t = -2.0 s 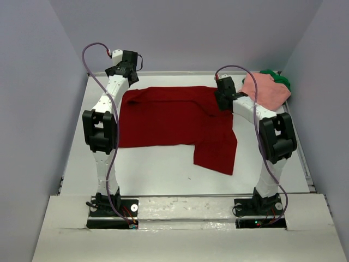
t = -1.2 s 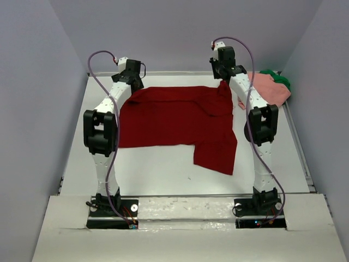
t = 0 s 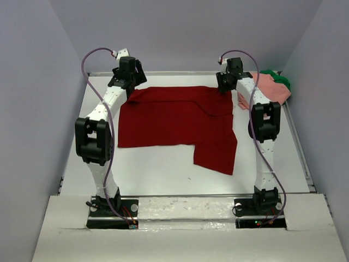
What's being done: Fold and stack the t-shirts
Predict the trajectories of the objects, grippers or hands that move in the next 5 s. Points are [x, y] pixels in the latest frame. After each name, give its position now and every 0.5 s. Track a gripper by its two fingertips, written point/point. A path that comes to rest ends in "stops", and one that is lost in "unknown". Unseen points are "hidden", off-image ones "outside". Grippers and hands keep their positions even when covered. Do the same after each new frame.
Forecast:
robot's left gripper: [129, 82]/[142, 77] [129, 82]/[143, 77] [130, 82]/[143, 77] [132, 82]/[145, 78] [133, 82]/[146, 78] [133, 82]/[146, 78] [132, 82]/[146, 78] [132, 82]/[146, 78] [130, 82]/[144, 78] [127, 93]/[140, 89] [124, 96]/[124, 96]
robot's right gripper: [218, 90]/[222, 89] [219, 92]/[221, 91] [223, 97]/[224, 97] [219, 98]/[234, 95] [220, 87]/[220, 87] [217, 89]/[217, 89] [220, 89]/[220, 89] [231, 94]/[231, 94] [235, 97]/[235, 97] [240, 73]/[241, 72] [226, 78]/[226, 78]

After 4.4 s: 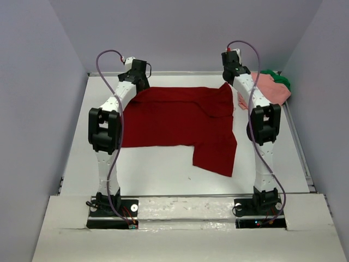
robot's left gripper: [128, 91]/[142, 87] [123, 93]/[123, 93] [121, 96]/[129, 91] [130, 99]/[138, 93] [127, 103]/[135, 96] [125, 107]/[131, 100] [126, 104]/[132, 98] [128, 100]/[129, 99] [127, 97]/[127, 97] [131, 90]/[131, 90] [135, 96]/[135, 96]
robot's right gripper: [239, 80]/[240, 80] [228, 72]/[228, 72] [223, 86]/[223, 86] [223, 88]/[223, 88] stops

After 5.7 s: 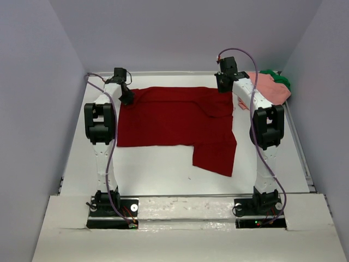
robot's left gripper: [131, 103]/[131, 103] [130, 106]/[130, 106] [122, 108]/[131, 100] [126, 115]/[140, 107] [112, 132]/[126, 123] [106, 139]/[120, 131] [108, 137]/[122, 129] [108, 136]/[123, 129] [109, 136]/[123, 128] [110, 135]/[125, 128] [115, 142]/[130, 136]
robot's right gripper: [223, 90]/[223, 90] [223, 93]/[223, 93] [225, 92]/[225, 92] [224, 114]/[236, 115] [216, 143]/[227, 145] [222, 175]/[232, 177] [225, 174]/[233, 178] [228, 173]/[234, 177] [222, 171]/[227, 174] [224, 171]/[224, 171] [222, 169]/[222, 169]

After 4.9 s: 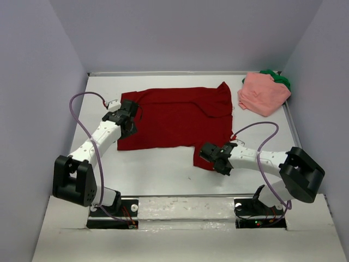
dark red t-shirt: [180, 124] [180, 124] [180, 124] [180, 124] [180, 124] [180, 123] [181, 123] [180, 122] [180, 119] [179, 115] [178, 112]
robot's left gripper: [114, 139]/[128, 133] [120, 149]/[132, 142] [116, 155]/[126, 148] [114, 153]/[121, 149] [118, 148]/[119, 147] [120, 147]/[120, 147] [125, 141]/[125, 141] [124, 143]/[124, 143] [122, 142]/[122, 142] [116, 142]/[116, 142] [116, 136]/[116, 136]
robot's right gripper: [222, 170]/[222, 170] [221, 166]/[221, 166] [223, 166]/[223, 166] [224, 166]/[224, 166] [222, 166]/[222, 166] [222, 166]/[222, 166] [226, 153]/[226, 153] [234, 147]/[234, 147] [243, 131]/[243, 131] [245, 121]/[245, 121] [246, 101]/[246, 101]

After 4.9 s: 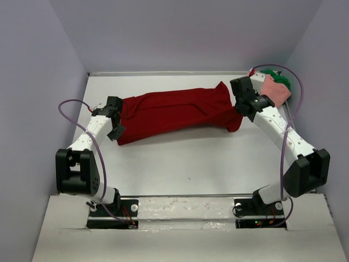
robot's left gripper: [116, 138]/[116, 138] [115, 129]/[115, 129] [115, 126]/[115, 126] [116, 118]/[116, 118] [118, 114]/[118, 114] [118, 110]/[118, 110] [115, 113]/[122, 110] [115, 97]/[128, 92] [138, 111]/[138, 111] [139, 108]/[139, 108] [139, 108]/[139, 108]
robot's right gripper: [247, 105]/[247, 105] [241, 96]/[241, 96] [237, 96]/[237, 96] [236, 90]/[236, 90] [235, 84]/[235, 84] [230, 84]/[230, 84] [223, 83]/[231, 82] [221, 83]/[230, 82] [215, 106]/[224, 106] [207, 107]/[213, 106] [207, 107]/[213, 107]

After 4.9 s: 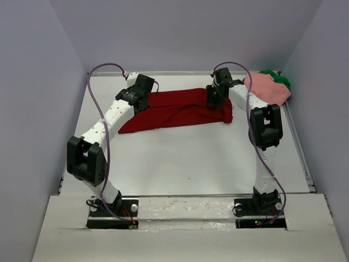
robot's left gripper: [139, 108]/[139, 108] [139, 108]/[139, 108] [139, 108]/[139, 108] [141, 109]/[141, 109] [145, 110]/[145, 110] [153, 114]/[153, 114] [160, 118]/[160, 118] [164, 119]/[164, 119] [158, 115]/[158, 115] stops
robot's right gripper: [206, 107]/[212, 106] [207, 108]/[211, 108] [207, 103]/[207, 103] [201, 86]/[201, 86] [194, 97]/[207, 93] [211, 103]/[226, 100] [217, 121]/[226, 121] [222, 127]/[231, 127] [220, 122]/[227, 122] [222, 119]/[224, 118] [232, 117]/[232, 117]

